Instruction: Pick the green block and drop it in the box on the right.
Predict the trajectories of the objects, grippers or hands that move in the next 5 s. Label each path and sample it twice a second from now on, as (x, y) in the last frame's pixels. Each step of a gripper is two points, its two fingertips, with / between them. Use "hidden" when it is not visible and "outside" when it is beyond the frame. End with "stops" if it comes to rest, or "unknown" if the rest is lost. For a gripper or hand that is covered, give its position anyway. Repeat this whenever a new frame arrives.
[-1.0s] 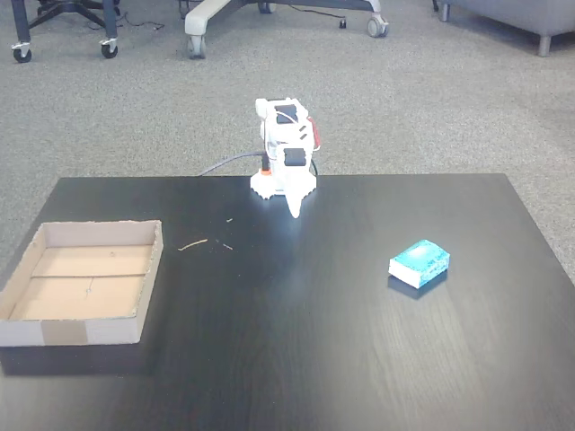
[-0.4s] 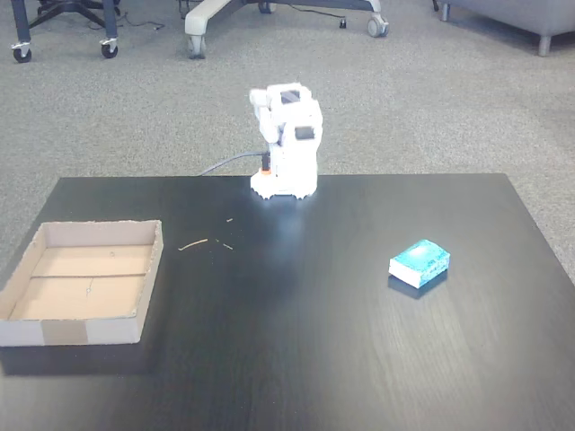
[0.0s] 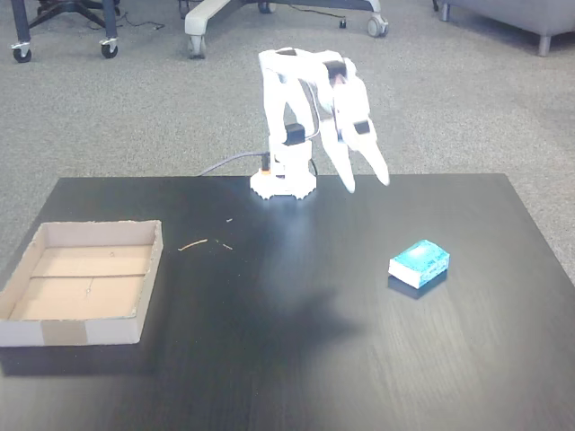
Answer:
green-blue block: (420, 263) (420, 263) (326, 229) (210, 187) (93, 145) (78, 268) (79, 283) (79, 288) stops
white robot gripper: (352, 191)/(387, 184) (378, 246)/(431, 242) (300, 225)/(336, 219) (196, 185)/(206, 175) (92, 145)/(75, 131) (83, 253)/(72, 258) (197, 151)/(193, 153) (271, 186)/(273, 188) (298, 213)/(299, 215) stops

